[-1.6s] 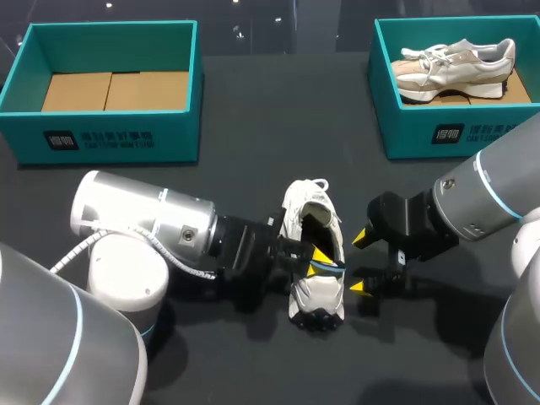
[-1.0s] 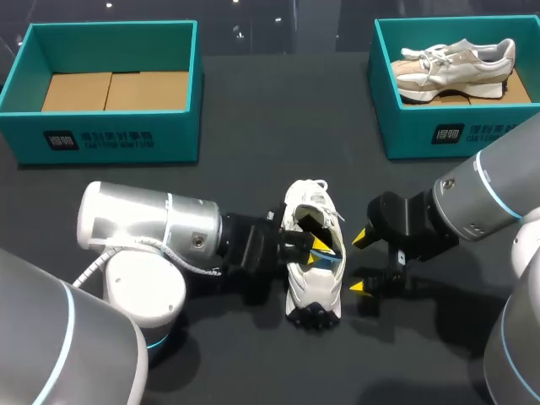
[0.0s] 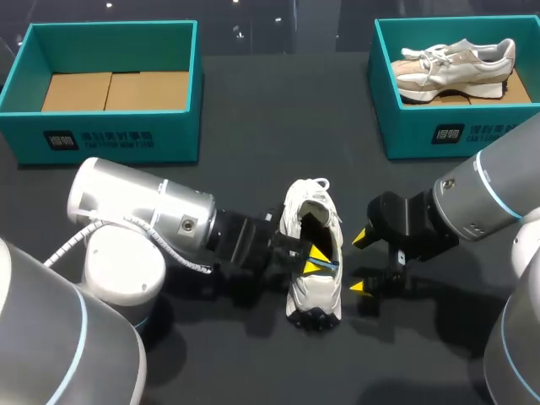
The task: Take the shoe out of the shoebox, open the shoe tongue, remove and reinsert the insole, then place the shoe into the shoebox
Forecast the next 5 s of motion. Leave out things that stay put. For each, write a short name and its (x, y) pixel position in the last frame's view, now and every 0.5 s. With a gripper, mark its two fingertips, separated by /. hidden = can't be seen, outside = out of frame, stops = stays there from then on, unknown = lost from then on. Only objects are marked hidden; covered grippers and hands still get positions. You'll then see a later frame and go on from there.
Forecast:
robot's left gripper: (325, 263)/(324, 267) (326, 255)/(325, 258) (331, 252)/(326, 267) (323, 251)/(317, 268) (323, 264)/(322, 267) (326, 257)/(322, 266) (321, 257)/(311, 274) (303, 257)/(291, 272) (275, 246)/(260, 259) (231, 233)/(231, 233) (238, 231)/(238, 231)
robot's right gripper: (354, 293)/(356, 252) (354, 293)/(356, 252) (354, 292)/(356, 252) (354, 293)/(356, 252) (354, 293)/(356, 252) (354, 293)/(356, 252) (354, 293)/(356, 252) (367, 278)/(370, 238) (397, 260)/(398, 220) (402, 262)/(404, 221) (420, 258)/(424, 219)

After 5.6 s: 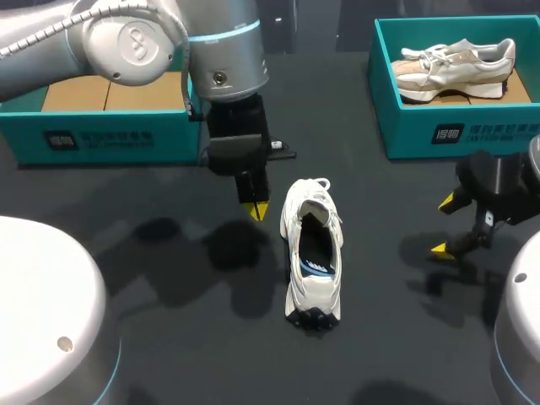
robot's left gripper: (260, 218)/(259, 218) (286, 217)/(285, 217) (299, 241)/(299, 241) (299, 253)/(299, 253) (300, 268)/(300, 268) (299, 271)/(299, 271) (303, 281)/(303, 281) (300, 268)/(299, 268) (295, 279)/(295, 279) (304, 282)/(304, 282) (300, 274)/(300, 274)

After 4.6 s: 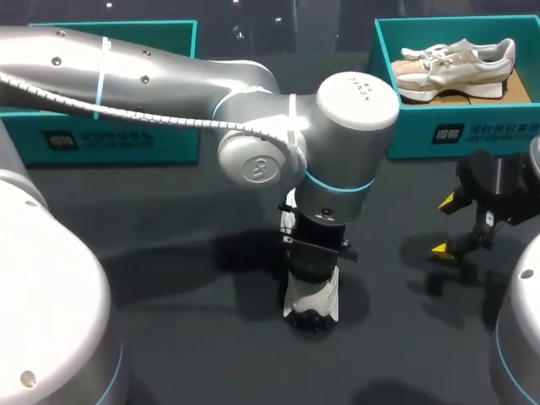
robot's left gripper: (304, 282)/(303, 282) (298, 273)/(298, 273) (298, 282)/(298, 282) (304, 281)/(304, 281) (308, 278)/(308, 278) (309, 285)/(309, 285) (313, 267)/(313, 267) (316, 251)/(306, 251) (327, 247)/(293, 246) (334, 235)/(287, 234) (321, 217)/(295, 217)

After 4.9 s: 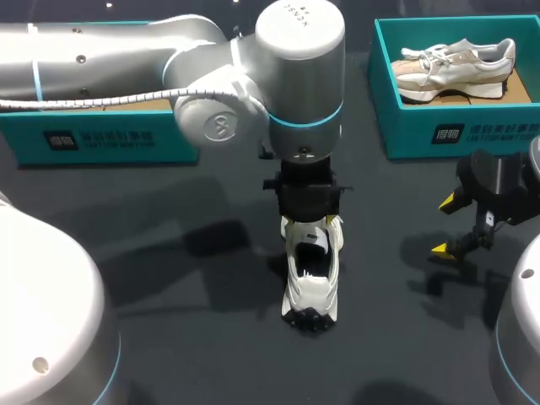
robot's left gripper: (326, 221)/(293, 221) (315, 204)/(295, 205) (318, 235)/(302, 235) (320, 243)/(306, 243) (323, 250)/(306, 251) (325, 236)/(277, 248) (323, 243)/(276, 267) (321, 240)/(291, 277) (319, 252)/(311, 298) (319, 268)/(317, 313) (314, 282)/(312, 328)

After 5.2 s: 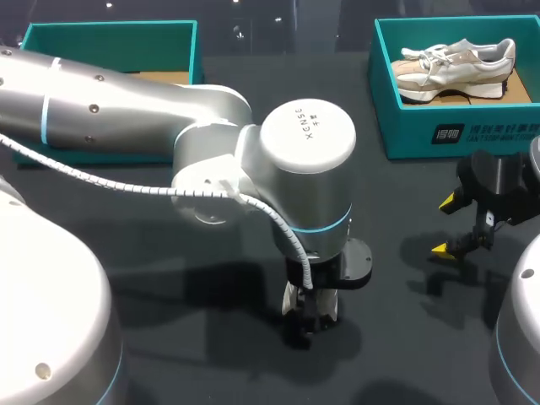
white sneaker with black logo: (311, 252) (311, 252) (312, 251) (315, 244) (300, 216) (277, 180) (238, 142) (189, 99) (139, 57) (88, 32) (37, 11)
robot's left gripper: (313, 284)/(311, 330) (317, 290)/(315, 325) (314, 295)/(310, 327) (315, 310)/(313, 318) (303, 282)/(301, 289) (266, 227)/(265, 233) (234, 203)/(232, 209) (158, 120)/(156, 126) (130, 103)/(127, 108) (15, 58)/(11, 62) (7, 43)/(3, 47)

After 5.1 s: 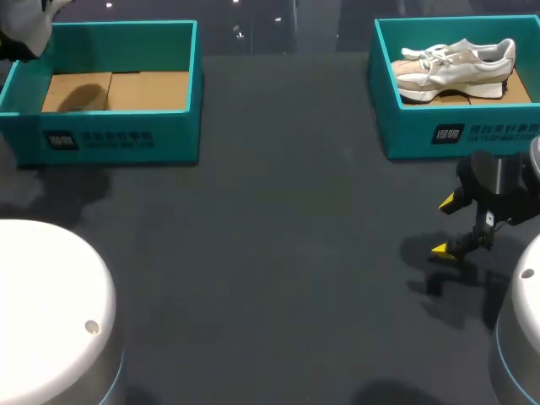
white sneaker with black logo: (27, 7) (23, 2) (34, 7) (50, 18) (62, 35) (73, 57) (80, 64) (92, 77) (100, 88) (104, 95) (108, 102)
robot's left gripper: outside outside outside outside outside outside outside (21, 77)/(14, 75) (30, 88)/(23, 86) (38, 101)/(31, 99) (41, 109)/(34, 107)

